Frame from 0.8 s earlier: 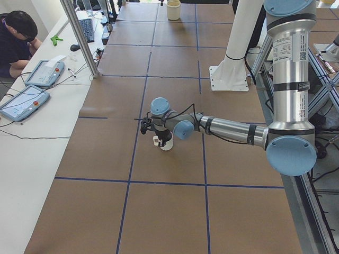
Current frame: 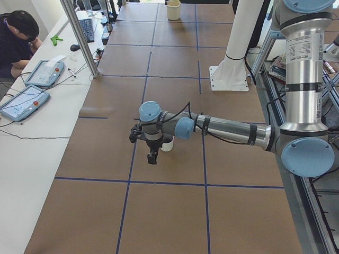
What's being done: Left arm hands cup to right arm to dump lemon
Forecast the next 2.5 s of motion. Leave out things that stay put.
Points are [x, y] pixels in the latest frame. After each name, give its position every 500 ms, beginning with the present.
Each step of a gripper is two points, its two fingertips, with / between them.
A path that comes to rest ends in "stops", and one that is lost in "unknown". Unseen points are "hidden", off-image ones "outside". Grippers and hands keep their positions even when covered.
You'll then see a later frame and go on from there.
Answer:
robot's left gripper: [155, 162]/[160, 147] [157, 176]/[162, 158] [159, 180]/[163, 161] [160, 182]/[164, 163] [164, 186]/[168, 167] [168, 188]/[171, 169]
robot's right gripper: [167, 6]/[165, 1] [171, 1]/outside [173, 1]/outside stops

